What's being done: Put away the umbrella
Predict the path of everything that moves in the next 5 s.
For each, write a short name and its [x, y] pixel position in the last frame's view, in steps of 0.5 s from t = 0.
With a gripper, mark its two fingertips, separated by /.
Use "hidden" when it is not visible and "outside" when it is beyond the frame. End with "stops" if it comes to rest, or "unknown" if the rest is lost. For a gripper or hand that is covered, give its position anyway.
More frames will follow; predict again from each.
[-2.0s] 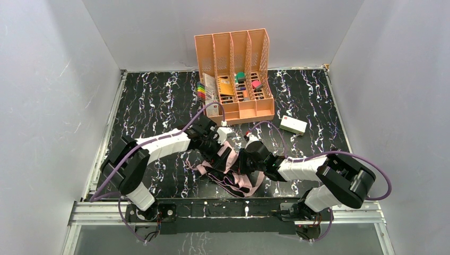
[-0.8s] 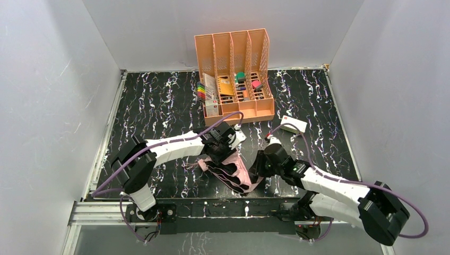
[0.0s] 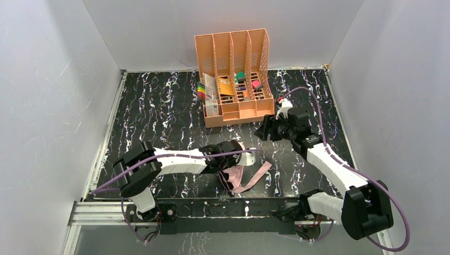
robot's left gripper: [226, 150]/[226, 156] [229, 151]/[228, 156] [228, 151]/[228, 157] [228, 152]/[228, 157] [226, 148]/[227, 160] [215, 141]/[227, 159] [185, 134]/[204, 139] [202, 134]/[216, 144] [211, 143]/[218, 158] [214, 151]/[219, 166] [216, 158]/[219, 167]
robot's right gripper: [255, 132]/[266, 130] [242, 140]/[252, 133] [238, 154]/[247, 147] [234, 159]/[241, 152] [235, 158]/[239, 154] [235, 157]/[240, 153] [235, 159]/[239, 152] [231, 160]/[235, 151] stops

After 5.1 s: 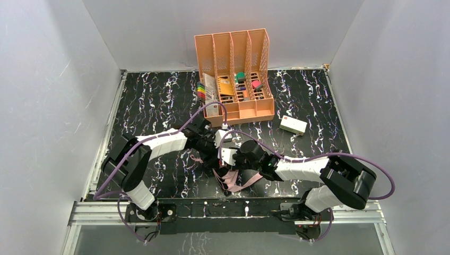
pink and black folding umbrella: [224, 167] [225, 168] [226, 168] [226, 165] [224, 160] [222, 157] [221, 155] [220, 154] [220, 153] [219, 152] [219, 149]
robot's left gripper: [216, 158]/[219, 168] [218, 159]/[219, 165] [217, 159]/[219, 165] [217, 158]/[219, 164] [211, 151]/[214, 157] [208, 149]/[211, 154] [207, 148]/[211, 153] [208, 149]/[211, 154] [209, 149]/[212, 154] [206, 142]/[210, 146] [206, 141]/[210, 146]
robot's right gripper: [232, 160]/[234, 152] [234, 162]/[235, 154] [236, 164]/[241, 153] [240, 173]/[250, 164] [239, 183]/[247, 173] [241, 177]/[243, 175] [238, 182]/[238, 182] [234, 187]/[234, 187] [237, 189]/[238, 189] [240, 195]/[242, 194] [239, 194]/[239, 194]

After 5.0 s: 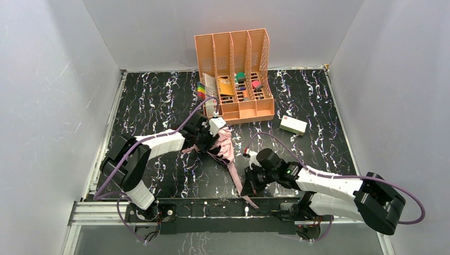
pink and black folding umbrella: [219, 149] [220, 151] [222, 153] [225, 157] [226, 160] [228, 158] [228, 159] [228, 159] [228, 160] [227, 162] [225, 163]
robot's left gripper: [206, 141]/[210, 146] [209, 143]/[212, 148] [212, 144]/[215, 149] [216, 143]/[218, 148] [217, 146]/[219, 151] [219, 149]/[221, 154] [220, 150]/[221, 155] [221, 151]/[221, 156] [216, 156]/[218, 161] [212, 151]/[219, 160] [193, 145]/[211, 151]
robot's right gripper: [241, 194]/[241, 194] [236, 205]/[236, 205] [243, 206]/[243, 206] [245, 197]/[254, 194] [257, 144]/[271, 144] [238, 128]/[246, 118] [234, 149]/[236, 137] [233, 154]/[235, 144] [230, 159]/[233, 152] stops

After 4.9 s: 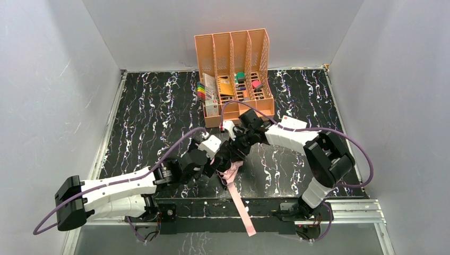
pink and black folding umbrella: [226, 163] [224, 164] [224, 166] [225, 167] [227, 167] [229, 166] [233, 166] stops
robot's left gripper: [203, 150]/[215, 160] [189, 138]/[208, 142] [207, 144]/[220, 155] [214, 150]/[222, 163] [219, 157]/[222, 167] [220, 162]/[222, 166] [221, 162]/[222, 166] [222, 161]/[223, 166] [224, 158]/[226, 163] stops
robot's right gripper: [232, 160]/[235, 152] [233, 161]/[236, 152] [233, 162]/[236, 153] [235, 163]/[238, 153] [235, 162]/[237, 153] [235, 162]/[238, 152] [239, 166]/[245, 149] [253, 144]/[264, 134] [242, 145]/[250, 135] [236, 156]/[241, 146] [236, 165]/[239, 156]

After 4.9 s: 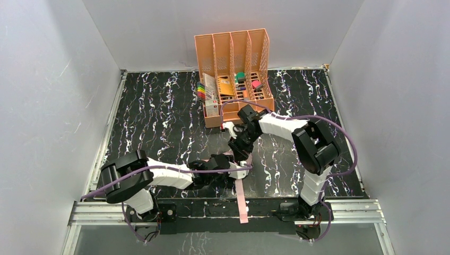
robot's left gripper: [223, 156]/[223, 162] [218, 156]/[222, 164] [203, 145]/[211, 153] [205, 142]/[213, 151] [216, 146]/[220, 156] [218, 156]/[221, 165] [222, 162]/[224, 169] [223, 164]/[224, 169] [222, 162]/[223, 168] [222, 156]/[224, 163] [224, 155]/[225, 162]
robot's right gripper: [236, 164]/[239, 158] [235, 167]/[237, 160] [235, 163]/[237, 155] [232, 164]/[233, 156] [235, 167]/[236, 159] [233, 166]/[233, 158] [232, 165]/[232, 158] [233, 168]/[234, 155] [234, 170]/[240, 152] [250, 137]/[264, 127] [239, 141]/[248, 133]

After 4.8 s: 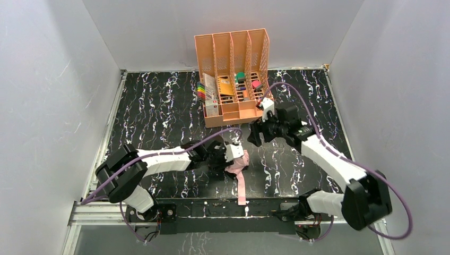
pink and black folding umbrella: [233, 163] [232, 163] [232, 163] [231, 162] [228, 161] [224, 160] [223, 164] [225, 166] [226, 166] stops
robot's left gripper: [222, 156]/[224, 163] [224, 155]/[225, 162] [223, 154]/[224, 161] [222, 155]/[223, 162] [213, 149]/[220, 163] [188, 133]/[202, 141] [209, 142]/[218, 154] [217, 157]/[222, 168] [219, 163]/[222, 171] [222, 164]/[224, 167] [221, 164]/[223, 167]
robot's right gripper: [247, 139]/[259, 130] [240, 149]/[248, 141] [235, 159]/[241, 149] [238, 164]/[241, 159] [238, 164]/[242, 158] [233, 163]/[235, 156] [233, 165]/[234, 157] [233, 165]/[234, 158] [237, 164]/[237, 157] [238, 163]/[239, 156] [238, 167]/[239, 155]

